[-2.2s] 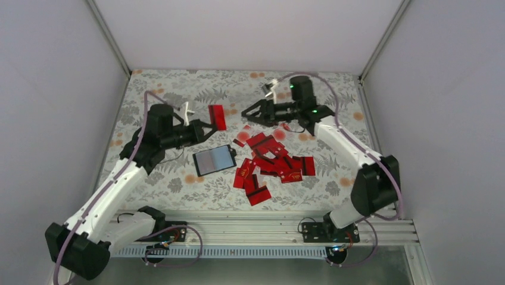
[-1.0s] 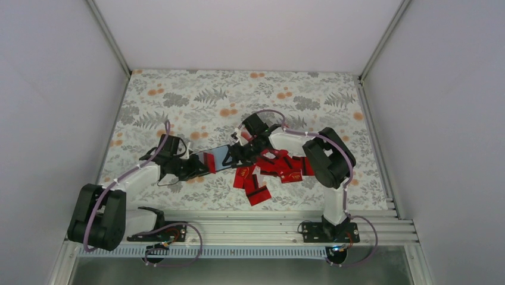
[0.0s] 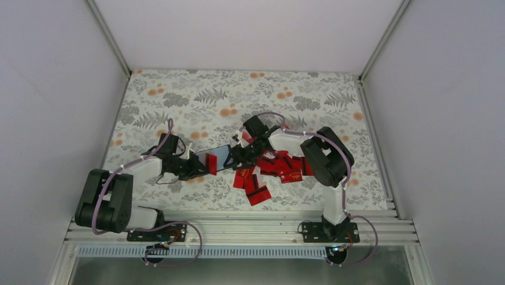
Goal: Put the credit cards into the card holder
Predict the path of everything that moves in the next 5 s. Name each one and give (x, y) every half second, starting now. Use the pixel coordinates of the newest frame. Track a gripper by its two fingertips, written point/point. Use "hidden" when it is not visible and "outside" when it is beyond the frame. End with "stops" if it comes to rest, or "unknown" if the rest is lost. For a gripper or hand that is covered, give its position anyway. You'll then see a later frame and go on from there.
red card with black stripe: (211, 164) (210, 162) (210, 161) (211, 160) (213, 158) (215, 157) (215, 155) (219, 154) stops
robot's left gripper: (208, 171)/(208, 171) (206, 168)/(207, 168) (208, 169)/(208, 169) (209, 167)/(209, 167) (210, 166)/(211, 165) (212, 164)/(212, 164) (213, 162)/(213, 162) (217, 162)/(217, 162) (216, 165)/(220, 163) (210, 163)/(222, 159) (207, 156)/(218, 154)
robot's right gripper: (224, 166)/(234, 168) (225, 166)/(234, 169) (226, 168)/(235, 170) (227, 168)/(235, 171) (228, 167)/(235, 170) (228, 166)/(235, 169) (228, 166)/(235, 169) (228, 165)/(235, 169) (228, 165)/(235, 168) (230, 163)/(239, 165) (233, 156)/(241, 158)

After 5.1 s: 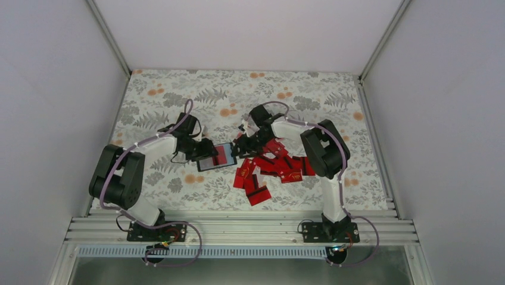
robot's left gripper: (208, 157)/(218, 154) (212, 157)/(218, 155) (214, 155)/(220, 154) (217, 155)/(223, 153) (215, 155)/(226, 152) (212, 151)/(220, 149) (215, 154)/(216, 154) (217, 158)/(217, 158) stops
robot's right gripper: (232, 155)/(240, 157) (233, 154)/(239, 155) (232, 153)/(237, 155) (231, 153)/(236, 154) (231, 153)/(236, 154) (232, 150)/(240, 152) (226, 149)/(233, 152) (222, 151)/(229, 154) stops

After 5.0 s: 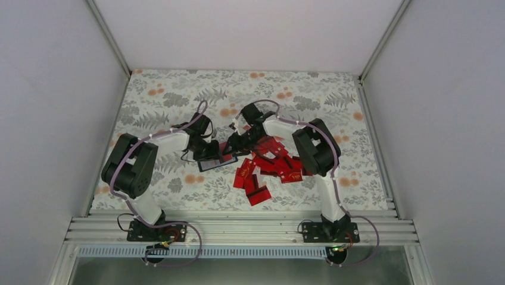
robot's left gripper: (218, 158)/(219, 158) (215, 152)/(216, 152) (207, 150)/(207, 150) (190, 149)/(190, 149) (197, 146)/(203, 145) (230, 158)/(238, 159) (235, 164)/(242, 164) (241, 168)/(247, 168) (243, 169)/(248, 169) (247, 174)/(251, 174) (243, 163)/(249, 163)
robot's right gripper: (223, 154)/(230, 156) (221, 155)/(228, 157) (209, 152)/(216, 153) (199, 158)/(206, 158) (236, 140)/(245, 140) (258, 167)/(267, 170) (251, 163)/(259, 168) (249, 166)/(256, 171) (249, 164)/(255, 170) (247, 161)/(252, 165) (252, 164)/(258, 167)

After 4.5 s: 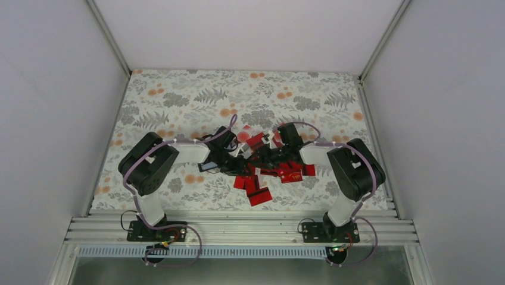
red card with gold lettering: (246, 168) (246, 168) (246, 168) (246, 168) (246, 168) (246, 168) (247, 167) (244, 154) (239, 133) (235, 118) (230, 121)
robot's left gripper: (247, 175)/(251, 174) (242, 162)/(248, 162) (241, 167)/(247, 167) (242, 166)/(248, 166) (244, 167)/(249, 166) (243, 168)/(248, 167) (241, 168)/(246, 167) (227, 151)/(236, 149) (220, 137)/(225, 135) (224, 127)/(225, 126) (225, 122)/(225, 121)
robot's right gripper: (247, 161)/(252, 165) (252, 165)/(258, 168) (247, 167)/(254, 170) (246, 168)/(252, 172) (245, 164)/(250, 168) (246, 166)/(249, 168) (247, 167)/(247, 168) (247, 155)/(248, 155) (242, 132)/(242, 133) (237, 117)/(237, 118) (231, 121)/(231, 121)

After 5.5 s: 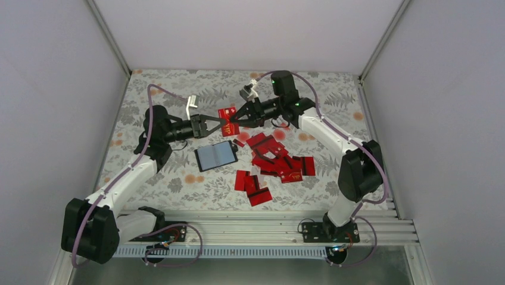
red card with gold lettering: (229, 121) (216, 132) (209, 152) (208, 162) (210, 161) (212, 160) (213, 158) (214, 160) (213, 161) (214, 158) (215, 155)
robot's left gripper: (225, 122)/(225, 122) (214, 131)/(214, 131) (208, 151)/(208, 151) (206, 163)/(206, 163) (209, 161)/(209, 160) (211, 160)/(211, 159) (211, 157)/(211, 156) (212, 160)/(212, 160) (211, 160)/(211, 160) (212, 157)/(212, 157) (212, 154)/(213, 154)
robot's right gripper: (230, 121)/(230, 124) (232, 121)/(242, 128) (238, 138)/(250, 142) (236, 140)/(247, 143) (237, 141)/(248, 144) (237, 147)/(246, 149) (236, 149)/(245, 151) (238, 154)/(246, 156) stops

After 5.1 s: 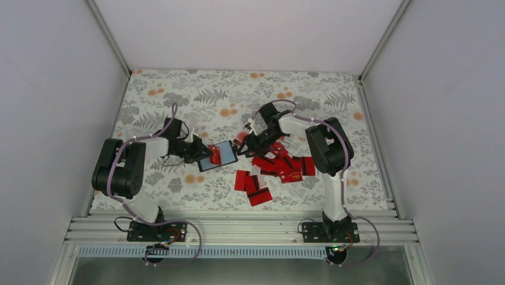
robot's left gripper: (212, 154)/(213, 153) (212, 153)/(213, 153) (213, 153)/(213, 153) (214, 152)/(214, 152) (216, 152)/(217, 152) (215, 155)/(219, 152) (213, 153)/(226, 147) (211, 154)/(230, 147) stops
robot's right gripper: (238, 154)/(246, 157) (238, 155)/(246, 157) (237, 154)/(244, 156) (232, 156)/(236, 157) stops

